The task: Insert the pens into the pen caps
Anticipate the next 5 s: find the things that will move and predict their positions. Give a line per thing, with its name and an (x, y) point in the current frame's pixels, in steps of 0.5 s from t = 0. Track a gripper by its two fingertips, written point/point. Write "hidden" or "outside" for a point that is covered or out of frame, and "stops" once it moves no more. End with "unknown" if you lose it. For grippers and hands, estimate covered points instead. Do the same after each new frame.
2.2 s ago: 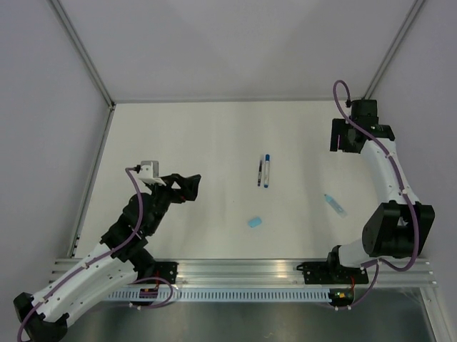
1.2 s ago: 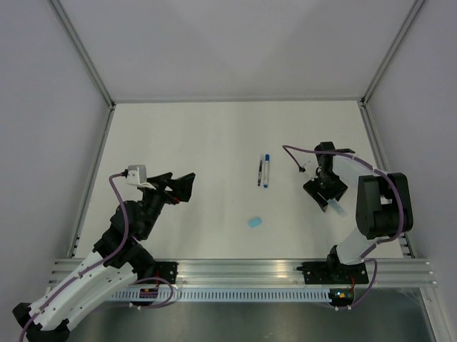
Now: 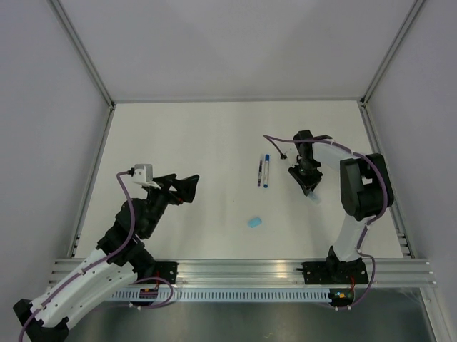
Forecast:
light blue highlighter pen: (309, 192) (299, 186) (294, 188) (291, 187) (280, 188) (253, 191) (228, 195) (222, 197) (220, 203) (219, 210) (228, 201)
robot's left gripper: (177, 173)/(197, 174) (178, 173)/(199, 175) (181, 174)/(201, 176) (181, 174)/(201, 176) (195, 178)/(214, 182) (206, 181)/(222, 183) (216, 186)/(228, 188) (224, 185)/(225, 185) (226, 188)/(227, 189) (229, 199)/(229, 200) (225, 191)/(229, 209)
robot's right gripper: (307, 194)/(310, 192) (291, 187)/(296, 184) (288, 191)/(297, 188) (290, 191)/(292, 190) (282, 191)/(285, 190) (246, 194)/(249, 192) (225, 203)/(228, 201) (218, 201)/(221, 199) (216, 211)/(222, 204) (215, 223)/(216, 220) (217, 221)/(217, 221)

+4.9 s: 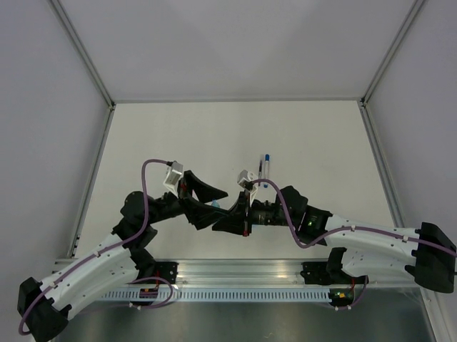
light blue highlighter pen: (217, 212) (261, 170) (286, 160) (301, 161) (317, 161) (318, 161) (319, 162) (316, 162) (293, 163) (275, 171) (255, 184)
light blue pen cap: hidden (254, 222) (254, 222) hidden hidden (254, 222) (254, 222) (253, 222) (249, 222) hidden (224, 167)
robot's left gripper: (228, 193)/(230, 210) (215, 183)/(225, 200) (228, 203)/(245, 214) (249, 209)/(262, 223) (249, 215)/(258, 228) (254, 216)/(261, 227) (254, 219)/(260, 227) (254, 221)/(256, 225) (246, 210)/(250, 213) (223, 168)/(227, 168) (228, 166)/(232, 167)
robot's right gripper: (213, 224)/(213, 224) (249, 184)/(249, 184) (279, 168)/(279, 168) (304, 167)/(304, 167) (307, 168)/(307, 168) (308, 168)/(308, 168) (310, 168)/(310, 168) (310, 168)/(310, 168) (280, 172)/(280, 172) (268, 177)/(268, 177) (244, 197)/(244, 197)

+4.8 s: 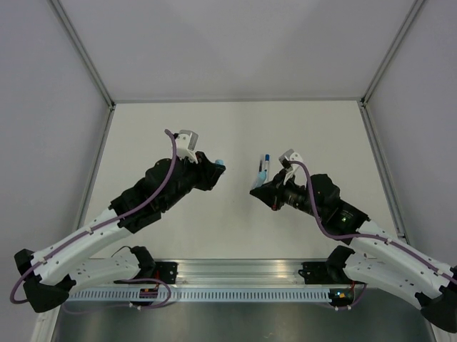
light blue highlighter pen: (259, 181) (245, 192) (237, 197) (238, 194) (241, 193) (241, 191) (238, 197) (237, 201) (236, 206) (236, 209) (236, 211)
light blue pen cap: (219, 165) (233, 171) (241, 175) (241, 180) (242, 180) (241, 180) (238, 185) (238, 190) (237, 196) (237, 198) (236, 199)
robot's left gripper: (219, 165)/(224, 166) (238, 168)/(242, 170) (242, 174)/(246, 177) (240, 179)/(244, 181) (242, 179)/(246, 181) (238, 182)/(249, 189) (230, 182)/(243, 192) (238, 201)/(243, 210) (238, 207)/(241, 215) (238, 205)/(241, 213) (242, 211)/(242, 214)
robot's right gripper: (252, 190)/(252, 190) (235, 206)/(235, 206) (232, 208)/(232, 208) (235, 205)/(235, 205) (241, 204)/(241, 204) (239, 201)/(239, 201) (236, 209)/(236, 209) (235, 213)/(235, 213) (234, 218)/(234, 218) (234, 222)/(234, 222) (234, 223)/(234, 223)

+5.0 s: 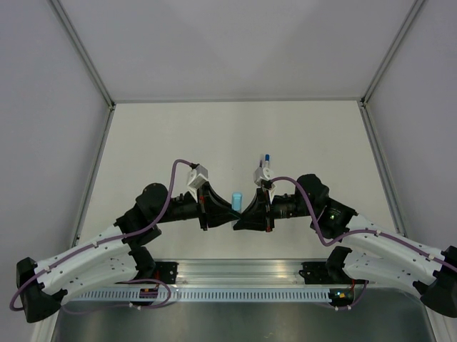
light blue highlighter pen: (236, 212) (234, 210) (231, 208) (232, 207) (232, 207) (231, 210) (230, 215) (229, 213) (228, 208) (226, 198) (230, 192)
light blue pen cap: (236, 199) (234, 199) (230, 197) (231, 195) (230, 197) (229, 200) (227, 204) (225, 203) (222, 198) (220, 188) (225, 182)
robot's left gripper: (242, 212)/(242, 214) (240, 211)/(240, 213) (237, 208)/(238, 210) (238, 207)/(238, 209) (236, 202)/(239, 213) (227, 193)/(234, 209) (230, 188)/(236, 199) (237, 200)/(237, 201) (231, 192)/(231, 195) (231, 182)/(231, 184) (223, 176)/(234, 192)
robot's right gripper: (234, 224)/(234, 224) (232, 226)/(232, 221) (229, 224)/(229, 218) (228, 223)/(227, 219) (227, 222)/(227, 221) (227, 227)/(226, 226) (226, 231)/(226, 230) (229, 229)/(229, 228) (227, 221)/(227, 219) (228, 209)/(228, 207) (229, 199)/(229, 198)

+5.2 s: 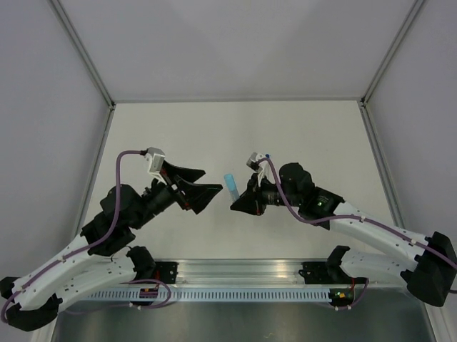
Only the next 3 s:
light blue highlighter pen: (233, 192) (239, 168) (244, 166) (250, 168) stops
light blue pen cap: (230, 181) (239, 159) (244, 158) (250, 160) (247, 162) stops
robot's left gripper: (207, 171)/(222, 184) (195, 186)/(218, 190) (188, 182)/(211, 185) (187, 181)/(210, 184) (189, 182)/(212, 185) (195, 184)/(216, 190) (200, 183)/(220, 192)
robot's right gripper: (232, 205)/(233, 204) (235, 181)/(236, 181) (245, 179)/(246, 179) (248, 177)/(253, 178) (252, 168)/(259, 169) (263, 173)/(282, 171) (270, 173)/(289, 168)

